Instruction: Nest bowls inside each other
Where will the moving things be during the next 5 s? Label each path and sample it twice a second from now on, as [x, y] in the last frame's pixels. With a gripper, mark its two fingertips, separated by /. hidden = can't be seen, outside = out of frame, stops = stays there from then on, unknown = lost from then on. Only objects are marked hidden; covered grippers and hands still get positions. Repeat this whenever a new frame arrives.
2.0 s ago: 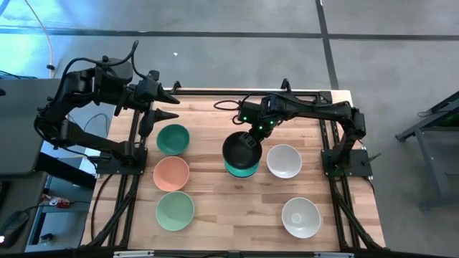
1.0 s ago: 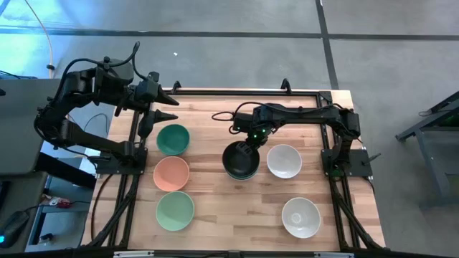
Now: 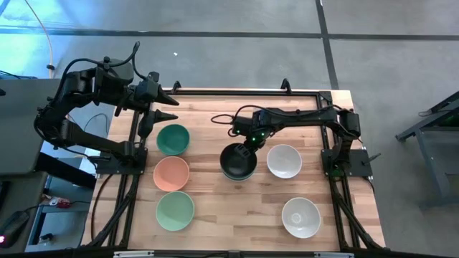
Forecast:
dark green bowl: [173, 140] [173, 140] [173, 140] [173, 140] [173, 140] [173, 140] [173, 140] [172, 140] [176, 136] [187, 125] [202, 126]
robot's left gripper: [179, 105]/[178, 117] [179, 105]/[178, 117] [175, 116]/[177, 126] [169, 115]/[171, 125] [165, 121]/[168, 129] [163, 121]/[166, 128] [165, 124]/[168, 131] [168, 128]/[168, 128] [172, 124]/[172, 124] [180, 111]/[180, 111] [197, 109]/[197, 109]
robot's right gripper: [250, 150]/[250, 150] [250, 151]/[253, 148] [248, 133]/[251, 130] [255, 131]/[255, 126] [254, 132]/[254, 127] [253, 132]/[253, 126] [253, 132]/[253, 126] [253, 131]/[253, 126] [253, 131]/[253, 126] [253, 132]/[253, 126] [264, 127]/[263, 121]

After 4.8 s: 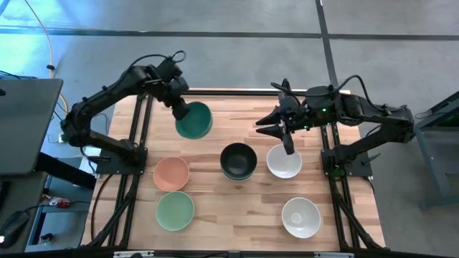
dark green bowl: [194, 120] [215, 134] [234, 147] [238, 153] [239, 157] stops
robot's left gripper: [188, 109]/[188, 109] [215, 116]/[215, 116] [232, 132]/[232, 132] [236, 136]/[236, 136] [236, 142]/[236, 142] [235, 142]/[235, 142] [234, 145]/[234, 145] [237, 141]/[238, 144] [236, 133]/[237, 142] [229, 117]/[228, 127] [213, 99]/[212, 111]
robot's right gripper: [257, 130]/[256, 124] [280, 121]/[279, 114] [299, 115]/[298, 109] [298, 118]/[297, 111] [298, 118]/[297, 111] [298, 119]/[297, 112] [298, 119]/[297, 112] [298, 119]/[297, 113] [299, 125]/[301, 121] [300, 137]/[304, 135] [302, 156]/[306, 154]

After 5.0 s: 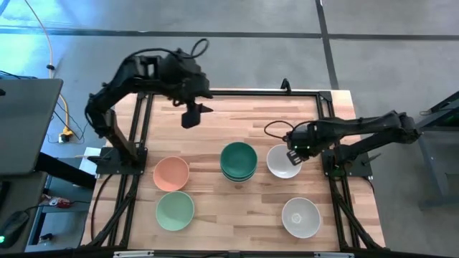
white bowl: [284, 161] [284, 161] [284, 161] [283, 161] [283, 161] [283, 149] [276, 135] [253, 140] [242, 153] [238, 158] [238, 159]
robot's left gripper: [213, 99]/[212, 111] [207, 100]/[207, 112] [207, 100]/[207, 113] [207, 100]/[207, 113] [207, 101]/[207, 113] [201, 103]/[201, 115] [183, 94]/[183, 106] [168, 88]/[169, 101] [155, 84]/[156, 97] stops
robot's right gripper: [302, 156]/[306, 154] [297, 157]/[301, 155] [297, 157]/[301, 156] [296, 155]/[297, 155] [296, 156]/[296, 156] [299, 142]/[299, 142] [291, 129]/[291, 129] [269, 131]/[269, 131] [256, 142]/[256, 142] [252, 146]/[252, 146] [251, 149]/[251, 149]

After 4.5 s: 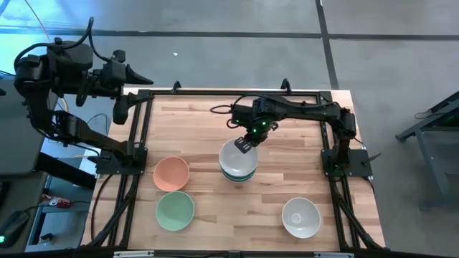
robot's left gripper: [154, 84]/[155, 97] [154, 84]/[155, 97] [154, 84]/[155, 97] [163, 113]/[163, 124] [163, 138]/[163, 147] [164, 144]/[164, 153] [163, 149]/[165, 156] [166, 151]/[168, 158] [167, 155]/[169, 162] [168, 159]/[169, 160] [170, 161]/[170, 161]
robot's right gripper: [252, 146]/[252, 146] [251, 149]/[251, 149] [251, 148]/[252, 148] [252, 144]/[257, 139] [254, 136]/[257, 129] [258, 140]/[259, 131] [257, 138]/[258, 128] [258, 137]/[259, 128] [266, 132]/[266, 122] [276, 125]/[276, 116] [277, 125]/[278, 115]

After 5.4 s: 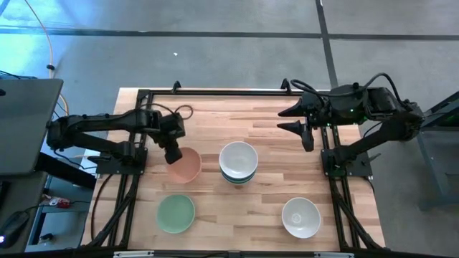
pink bowl: [184, 165] [195, 148] [210, 149] [225, 149] [234, 150] [235, 152] [237, 155] [237, 157] stops
robot's left gripper: [179, 151]/[179, 151] [190, 133]/[190, 133] [209, 124]/[209, 124] [222, 134]/[222, 134] [231, 134]/[231, 134] [235, 135]/[235, 135] [234, 141]/[234, 141] [234, 141]/[234, 141] [233, 143]/[233, 143] [233, 142]/[233, 142] [232, 140]/[233, 147]
robot's right gripper: [277, 125]/[278, 116] [279, 127]/[280, 117] [287, 126]/[287, 116] [304, 118]/[304, 108] [306, 118]/[306, 108] [305, 118]/[305, 108] [301, 124]/[301, 114] [308, 121]/[307, 112] stops

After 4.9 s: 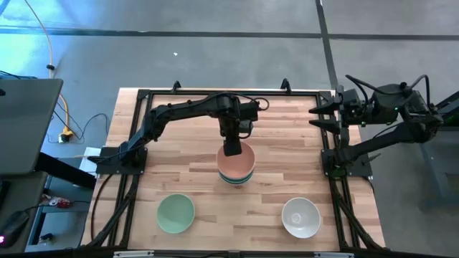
white bowl: [301, 218] [301, 218] [301, 218] [301, 218] [301, 218] [301, 218] [299, 217] [300, 217] [295, 205] [285, 184] [276, 165]
robot's left gripper: [232, 141]/[233, 147] [227, 130]/[227, 140] [208, 124]/[208, 136] [203, 120]/[203, 133] [203, 120]/[202, 132] [203, 121]/[202, 134] [203, 122]/[202, 135] [203, 122]/[202, 135] [203, 123]/[202, 136] [203, 120]/[202, 133] [193, 120]/[192, 133]
robot's right gripper: [308, 122]/[308, 112] [309, 128]/[309, 120] [312, 168]/[313, 162] [311, 192]/[314, 187] [307, 198]/[311, 193] [307, 203]/[311, 197] [307, 202]/[308, 200] [309, 203]/[309, 202] [313, 197]/[314, 197] [303, 176]/[303, 176] [292, 158]/[292, 158]

